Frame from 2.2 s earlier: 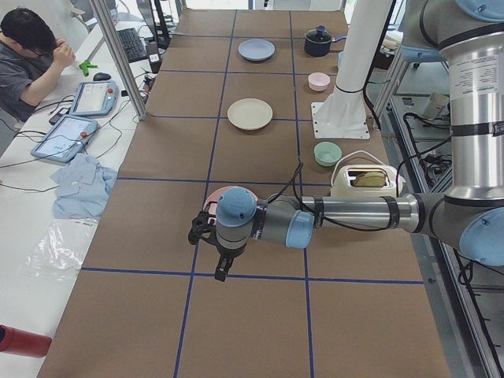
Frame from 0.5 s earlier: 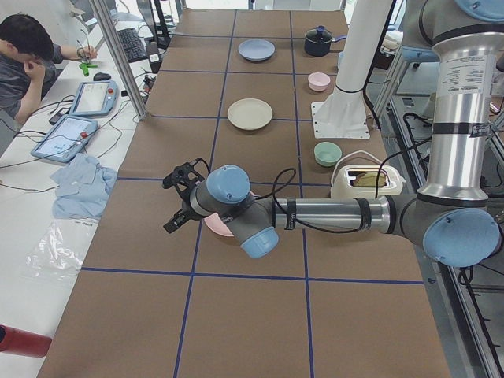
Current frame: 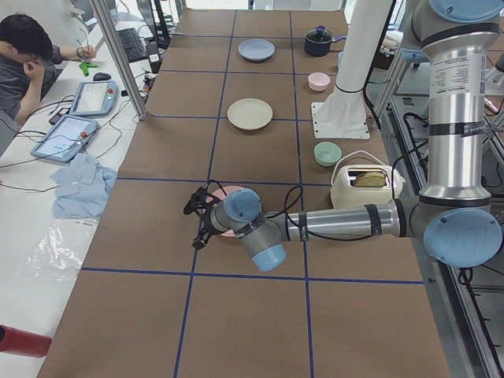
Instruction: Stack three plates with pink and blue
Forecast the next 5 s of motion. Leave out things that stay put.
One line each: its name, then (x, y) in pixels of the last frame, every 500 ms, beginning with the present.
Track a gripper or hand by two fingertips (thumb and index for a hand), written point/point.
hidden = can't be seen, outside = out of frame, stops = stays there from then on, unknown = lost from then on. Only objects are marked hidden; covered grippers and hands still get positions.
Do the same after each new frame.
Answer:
pink plate: (231, 211) (231, 211) (231, 211) (235, 207) (241, 197) (243, 166) (245, 135) (248, 109) stops
robot's left gripper: (198, 240)/(212, 219) (216, 243)/(224, 223) (227, 240)/(232, 224) (231, 234)/(232, 232) (233, 220)/(233, 219) (227, 187)/(227, 186) (232, 140)/(232, 139) (246, 122)/(246, 121) (246, 124)/(246, 124) (248, 124)/(248, 123) (247, 125)/(247, 118)

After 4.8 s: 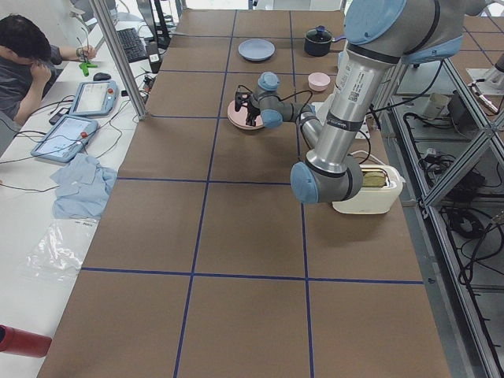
blue plate: (256, 50) (256, 50) (256, 50) (256, 50) (256, 50) (256, 50) (257, 51) (256, 52) (243, 51) (246, 67) (250, 82)
robot's left gripper: (247, 123)/(247, 122) (247, 124)/(248, 110) (236, 127)/(245, 112) (220, 142)/(234, 129) stops
robot's right gripper: (253, 6)/(250, 1) (254, 6)/(250, 1) (257, 12)/(255, 7) (261, 26)/(260, 21) (260, 38)/(259, 33) (259, 42)/(259, 37) (258, 42)/(258, 41) (256, 41)/(256, 41) (243, 42)/(243, 42) (236, 59)/(237, 59) (241, 74)/(241, 74)

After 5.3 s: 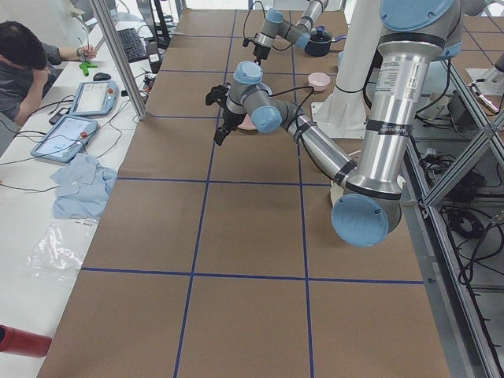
blue plate: (252, 93) (251, 100) (250, 107) stops
robot's left gripper: (219, 144)/(232, 131) (219, 144)/(232, 131) (219, 145)/(233, 131) (219, 145)/(233, 132) (219, 146)/(233, 132) (216, 149)/(229, 135) (208, 159)/(222, 146) (200, 185)/(217, 171) (196, 231)/(211, 211) (228, 272)/(236, 245) (240, 271)/(246, 243)
robot's right gripper: (249, 81)/(249, 80) (252, 87)/(252, 86) (252, 90)/(252, 90) (250, 92)/(250, 92) (246, 92)/(247, 87) (233, 70)/(235, 61) (229, 34)/(227, 25) (248, 9)/(244, 2) (263, 4)/outside stops

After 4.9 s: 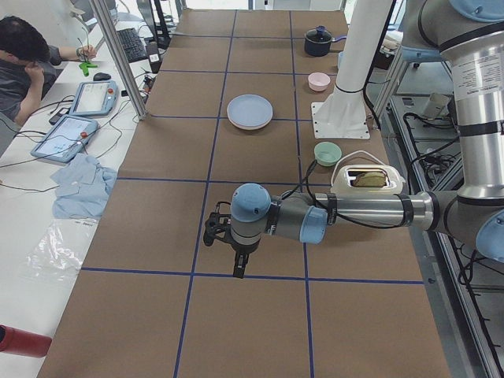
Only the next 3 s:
eyeglasses: (83, 46) (82, 47) (81, 48) (78, 52) (65, 50) (43, 38) (21, 26)
hand on the left: (27, 67)/(33, 62) (35, 68)/(43, 66) (43, 69)/(52, 69) (53, 72)/(60, 75) (53, 69)/(57, 73) (37, 54)/(41, 56) (21, 40)/(25, 39)
hand on the right: (83, 54)/(88, 49) (83, 54)/(88, 49) (82, 54)/(87, 50) (79, 56)/(84, 53) (68, 53)/(72, 50) (51, 42)/(53, 38) (34, 31)/(34, 26)

